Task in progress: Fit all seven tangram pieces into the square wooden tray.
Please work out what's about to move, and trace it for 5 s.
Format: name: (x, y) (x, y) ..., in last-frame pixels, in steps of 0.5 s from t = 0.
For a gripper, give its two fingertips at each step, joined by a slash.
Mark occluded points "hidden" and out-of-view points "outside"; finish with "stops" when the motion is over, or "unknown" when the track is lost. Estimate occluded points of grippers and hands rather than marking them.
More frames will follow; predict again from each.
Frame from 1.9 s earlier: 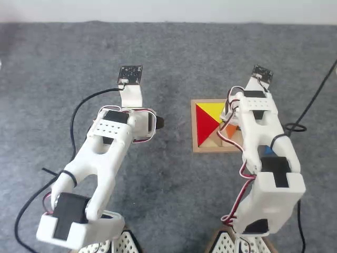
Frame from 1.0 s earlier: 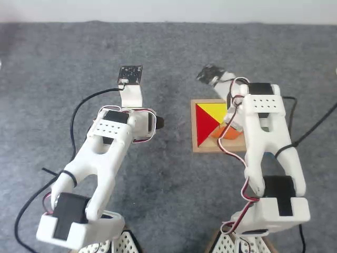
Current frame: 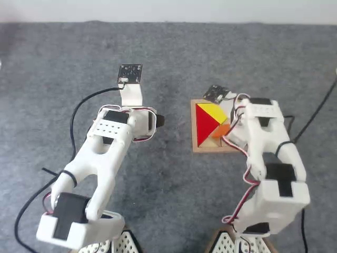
orange parallelogram: (226, 130) (228, 131) (229, 130) (229, 128) (230, 126) (233, 122) hidden hidden hidden (235, 119) hidden
right gripper: (233, 135)/(239, 124) (233, 129)/(242, 120) (230, 130)/(240, 123) (233, 125)/(244, 120) (232, 124)/(242, 120) (238, 118)/(248, 115) (230, 121)/(239, 117) (214, 132)/(223, 128) (218, 129)/(227, 125) (206, 138)/(215, 133) (211, 136)/(220, 131)

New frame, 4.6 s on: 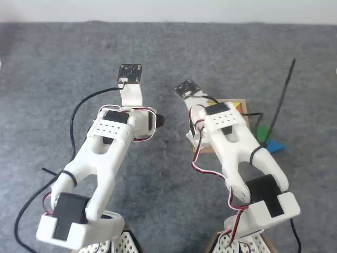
left gripper: (163, 121)/(132, 121) (163, 121)/(132, 121) (163, 121)/(132, 121) (163, 121)/(132, 121) (163, 121)/(132, 121) (175, 128)/(147, 120) (204, 129)/(184, 121) (218, 127)/(201, 118) (224, 123)/(207, 115) (221, 118)/(205, 110) (219, 124)/(203, 116)
right gripper: (203, 140)/(211, 135) (213, 135)/(222, 130) (223, 130)/(232, 125) (220, 130)/(229, 125) (235, 123)/(245, 120) (260, 129)/(270, 130) (264, 142)/(274, 144) (265, 145)/(275, 147) stops

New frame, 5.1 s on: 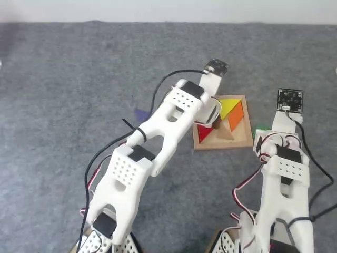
left gripper: (219, 125)/(203, 118) (221, 123)/(205, 115) (227, 123)/(212, 115) (218, 113)/(203, 105) (220, 134)/(207, 125) (218, 114)/(204, 107) (171, 75)/(152, 71) (135, 107)/(113, 105) (169, 121)/(143, 118) stops
right gripper: (264, 145)/(274, 147) (264, 145)/(274, 147) (264, 145)/(274, 147) (264, 145)/(274, 147) (264, 146)/(274, 148) (257, 147)/(268, 148) (250, 139)/(261, 138) (247, 132)/(257, 130) (247, 136)/(258, 134) (243, 134)/(253, 132) (234, 134)/(244, 132)

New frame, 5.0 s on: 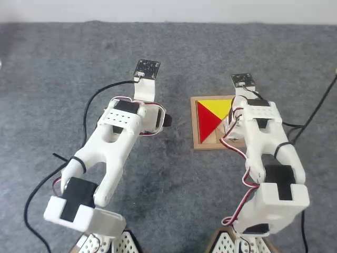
small tan triangle: (222, 137) (222, 137) hidden (228, 134) (228, 134) hidden hidden hidden (225, 121) stops
right gripper: (234, 134)/(244, 132) (226, 132)/(236, 130) (214, 137)/(223, 134) (223, 129)/(233, 127) (228, 123)/(238, 121) (227, 134)/(237, 132) (224, 129)/(234, 127) (226, 121)/(236, 119) (231, 114)/(241, 113) (239, 113)/(250, 112) (230, 111)/(243, 111)

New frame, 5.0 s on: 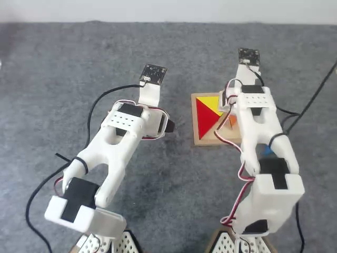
small tan triangle: (225, 121) (226, 121) (228, 121) (230, 121) (231, 122) (231, 123) (229, 125) (228, 127) stops
right gripper: (230, 111)/(243, 111) (229, 111)/(243, 112) (231, 112)/(246, 114) (231, 112)/(246, 114) (235, 108)/(250, 110) (231, 109)/(246, 111) (227, 116)/(242, 116) (228, 115)/(243, 117) (231, 112)/(245, 116) (232, 111)/(246, 114) (232, 112)/(244, 108)

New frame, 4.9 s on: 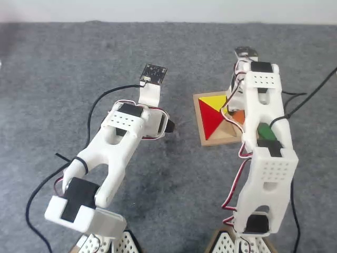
orange parallelogram: (239, 111) (230, 103) (226, 98) (228, 102) (233, 106) (239, 107) (242, 110) (245, 112) (234, 103) (234, 108) (235, 113)
left gripper: (173, 127)/(146, 122) (173, 127)/(146, 122) (173, 127)/(146, 122) (173, 128)/(146, 122) (173, 128)/(146, 123) (173, 128)/(146, 123) (173, 128)/(146, 123) (173, 128)/(146, 123) (173, 128)/(146, 123) (175, 130)/(149, 124) (177, 133)/(151, 125)
right gripper: (232, 113)/(245, 110) (229, 109)/(239, 102) (229, 105)/(234, 94) (233, 108)/(232, 96) (238, 112)/(238, 100) (240, 113)/(246, 103) (241, 114)/(251, 108) (239, 115)/(252, 113) (235, 110)/(243, 100) (237, 114)/(242, 103) (239, 119)/(241, 107)

